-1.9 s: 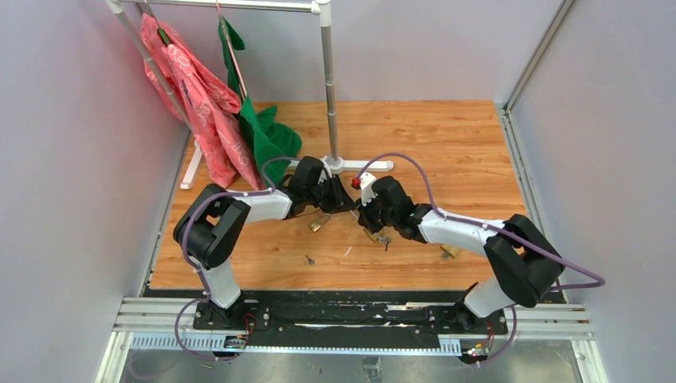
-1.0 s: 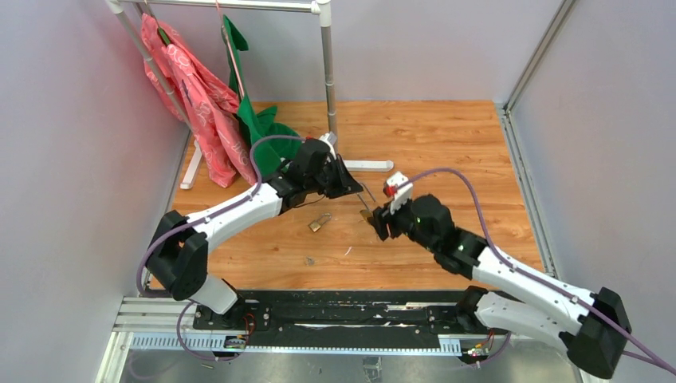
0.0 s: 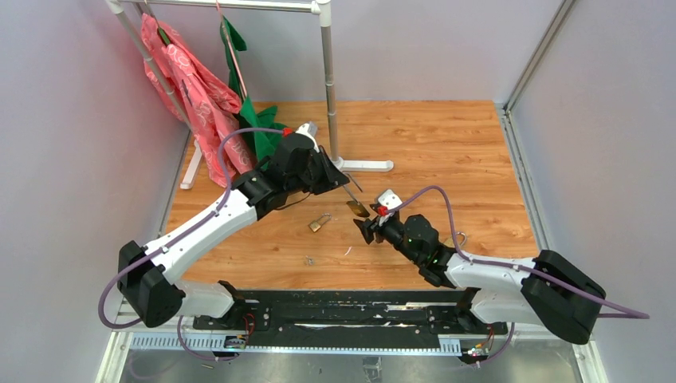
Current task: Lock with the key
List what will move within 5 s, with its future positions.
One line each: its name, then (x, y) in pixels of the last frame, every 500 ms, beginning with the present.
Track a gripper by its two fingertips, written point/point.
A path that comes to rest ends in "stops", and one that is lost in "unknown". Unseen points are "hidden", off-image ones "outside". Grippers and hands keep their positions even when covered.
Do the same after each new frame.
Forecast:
large long-shackle brass padlock: (356, 199) (354, 199) (357, 201) (374, 183) (363, 213) (359, 220) (357, 220) (356, 219) (355, 216) (356, 208) (354, 197)
bunch of keys: hidden hidden hidden hidden hidden (390, 249) (388, 245) (386, 241) (383, 239) (382, 228) (382, 216)
robot's left gripper: (347, 179)/(347, 179) (346, 180)/(346, 179) (340, 180)/(351, 176) (306, 170)/(325, 186) (329, 199)/(334, 224) (339, 197)/(341, 223) (343, 206)/(344, 213) (342, 215)/(342, 217) (337, 206)/(338, 207) (337, 198)/(338, 199) (337, 192)/(337, 192)
robot's right gripper: (354, 218)/(368, 205) (351, 212)/(359, 204) (355, 212)/(358, 209) (378, 202)/(380, 199) (373, 233)/(373, 229) (372, 239)/(372, 235) (369, 234)/(369, 230) (367, 236)/(366, 232) (363, 229)/(364, 225) (366, 212)/(367, 209) (364, 199)/(365, 196)

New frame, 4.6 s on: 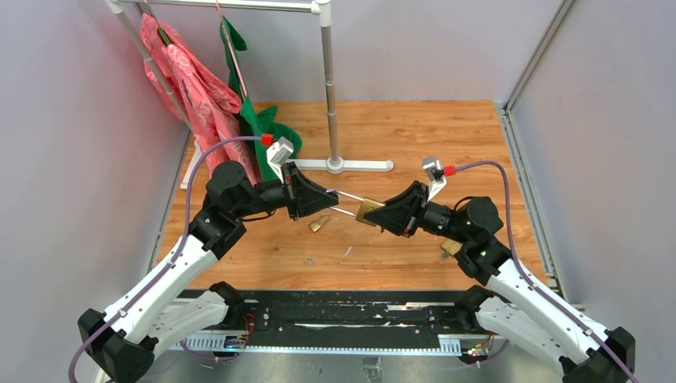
large long-shackle brass padlock: (356, 206) (354, 196) (358, 186) (367, 178) (365, 184) (360, 194) (358, 196) (357, 197) (361, 196) (365, 189) (363, 195)
bunch of keys: (382, 226) (382, 216) hidden hidden hidden hidden hidden (386, 208) (388, 208) (389, 205) hidden
robot's left gripper: (338, 198)/(338, 199) (338, 191)/(338, 192) (342, 182)/(343, 183) (353, 177)/(354, 178) (346, 184)/(347, 185) (344, 193)/(345, 194) (342, 199)/(342, 200) (345, 198)/(346, 199) (350, 200)/(350, 200) (358, 193)/(358, 194) (356, 197)/(362, 207)
robot's right gripper: (366, 211)/(367, 207) (364, 198)/(364, 195) (363, 187)/(363, 184) (368, 173)/(368, 170) (364, 183)/(364, 179) (360, 193)/(360, 190) (358, 194)/(357, 191) (360, 195)/(359, 192) (362, 198)/(361, 195) (358, 186)/(358, 182) (350, 199)/(350, 195)

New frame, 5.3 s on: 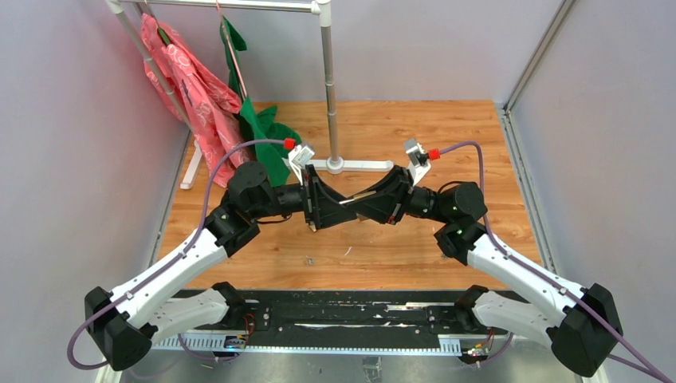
large long-shackle brass padlock: (360, 205) (357, 210) (357, 209) (355, 208) (352, 201) (349, 200) (348, 206) (345, 211) (344, 212) (344, 212) (333, 206)
bunch of keys: hidden hidden hidden hidden (382, 195) (379, 195) (377, 204) (375, 213) (374, 213) (373, 213) (387, 204)
robot's left gripper: (351, 202)/(356, 212) (336, 198)/(340, 209) (343, 211)/(343, 212) (344, 207)/(344, 207) (341, 202)/(341, 202) (337, 202)/(337, 202) (335, 207)/(335, 207) (331, 213)/(331, 213) (330, 213)/(331, 213) (330, 213)/(330, 214) (320, 209)/(320, 210)
robot's right gripper: (347, 205)/(347, 201) (353, 207)/(353, 203) (352, 203)/(351, 199) (352, 208)/(353, 202) (364, 208)/(368, 201) (375, 198)/(376, 193) (381, 193)/(381, 188) (378, 205)/(374, 199) (376, 211)/(373, 207) (369, 209)/(369, 209) (390, 200)/(390, 200)

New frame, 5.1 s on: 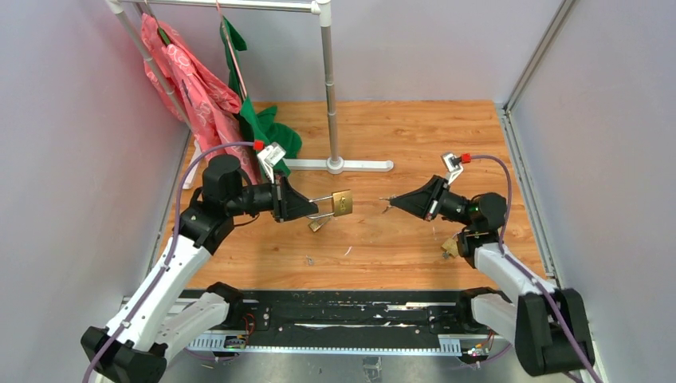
large long-shackle brass padlock: (331, 205) (335, 208) (357, 223) (368, 235) stops
bunch of keys: (389, 203) (387, 221) (411, 224) (416, 227) (403, 239) (386, 255) (372, 268) (367, 267) stops
medium brass padlock: (453, 245) (453, 245) (453, 245) (453, 245) (453, 245) (453, 245) hidden hidden (453, 245) (452, 244) (442, 231)
robot's left gripper: (317, 207)/(318, 207) (325, 206)/(326, 206) (349, 216)/(349, 217) (360, 225)/(360, 226) (356, 219)/(362, 221) (346, 221)/(360, 228) (337, 223)/(355, 234) (322, 212)/(345, 226) (337, 217)/(364, 236) stops
robot's right gripper: (391, 199)/(391, 199) (386, 219)/(386, 219) (413, 222)/(413, 222) (417, 226)/(417, 226) (417, 228)/(417, 228) (393, 252)/(393, 252) (370, 261)/(372, 261) (376, 241)/(391, 237) (454, 231)/(470, 239) (463, 242)/(472, 249) (451, 230)/(451, 230)

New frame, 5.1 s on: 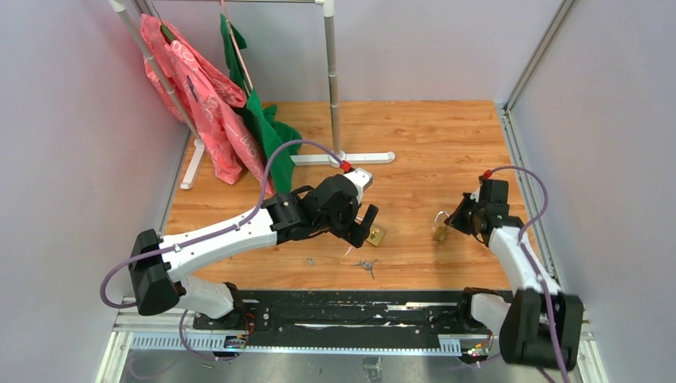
medium brass padlock: (440, 229) (421, 212) (398, 215) (393, 217) (378, 209) (362, 184) (355, 181) stops
robot's left gripper: (340, 215)/(368, 233) (356, 200)/(381, 217) (383, 195)/(402, 207) (393, 202)/(394, 203) (378, 195)/(378, 195) (355, 168)/(356, 168) (347, 167)/(348, 167) (345, 166)/(345, 166) stops
robot's right gripper: (447, 221)/(447, 221) (424, 204)/(424, 204) (398, 204)/(398, 204) (394, 206)/(394, 206) (390, 207)/(397, 200) (372, 215)/(383, 199) (351, 196)/(371, 182) (349, 188)/(365, 177) (346, 184)/(356, 177) (343, 184)/(351, 178) (346, 183)/(349, 181)

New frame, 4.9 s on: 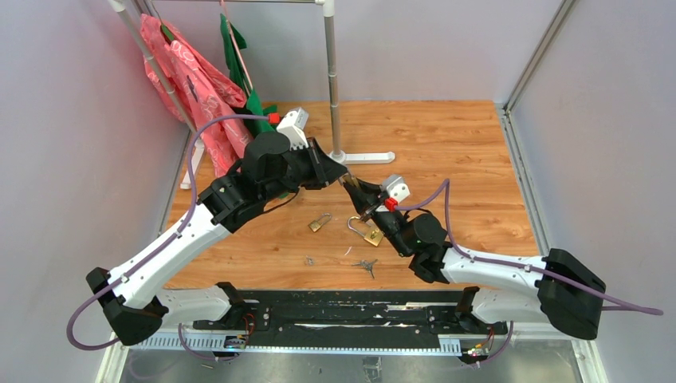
medium brass padlock: (351, 182) (365, 185) (362, 209) (361, 210) (361, 210) (360, 210) (360, 209) (360, 208) (357, 208) (355, 208) (353, 204)
robot's left gripper: (344, 167)/(344, 167) (335, 167)/(351, 175) (343, 185)/(351, 202) (352, 201)/(354, 207) (354, 204)/(355, 204) (349, 199)/(352, 211) (349, 198)/(351, 204) (354, 199)/(354, 200) (349, 202)/(349, 203) (345, 203)/(345, 203) (341, 199)/(342, 200)
robot's right gripper: (345, 180)/(348, 178) (363, 191)/(365, 187) (361, 217)/(361, 214) (360, 218)/(360, 215) (360, 218)/(360, 215) (359, 217)/(359, 214) (359, 217)/(358, 214) (360, 216)/(360, 213) (358, 215)/(358, 212) (355, 212)/(354, 210) (353, 203)/(353, 201)

